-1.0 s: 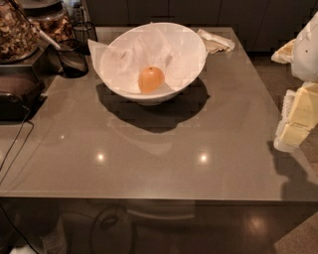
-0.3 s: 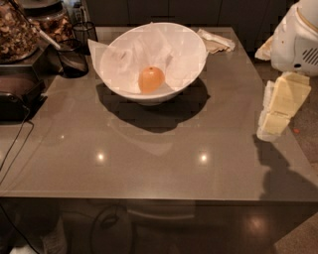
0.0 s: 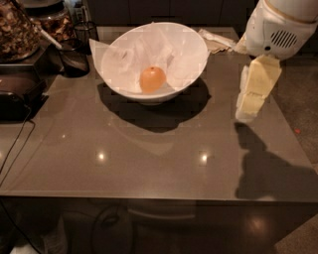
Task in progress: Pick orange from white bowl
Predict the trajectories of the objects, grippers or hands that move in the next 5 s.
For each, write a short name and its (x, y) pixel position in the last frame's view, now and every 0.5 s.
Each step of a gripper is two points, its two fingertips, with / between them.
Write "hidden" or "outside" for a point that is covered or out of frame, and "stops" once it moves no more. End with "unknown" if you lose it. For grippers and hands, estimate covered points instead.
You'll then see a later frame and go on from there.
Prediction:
robot gripper with yellow fingers: (244, 120)/(235, 49) (226, 107)/(218, 43) (211, 97)/(205, 37) (190, 82)/(190, 31) (180, 74)/(184, 27) (170, 76)/(174, 31) (164, 77)/(167, 35) (159, 78)/(163, 41) (154, 80)/(158, 47) (153, 85)/(157, 53) (152, 88)/(156, 58)

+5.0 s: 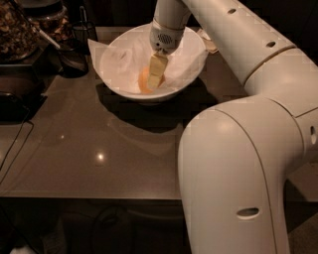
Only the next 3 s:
orange: (152, 80) (152, 80) (152, 79) (152, 78) (153, 77) (152, 72) (152, 66)
robot gripper with yellow fingers: (152, 88)/(156, 58) (150, 92)/(154, 63) (149, 94)/(154, 67) (150, 93)/(154, 70) (150, 93)/(154, 70) (150, 90)/(154, 63) (150, 87)/(154, 55)

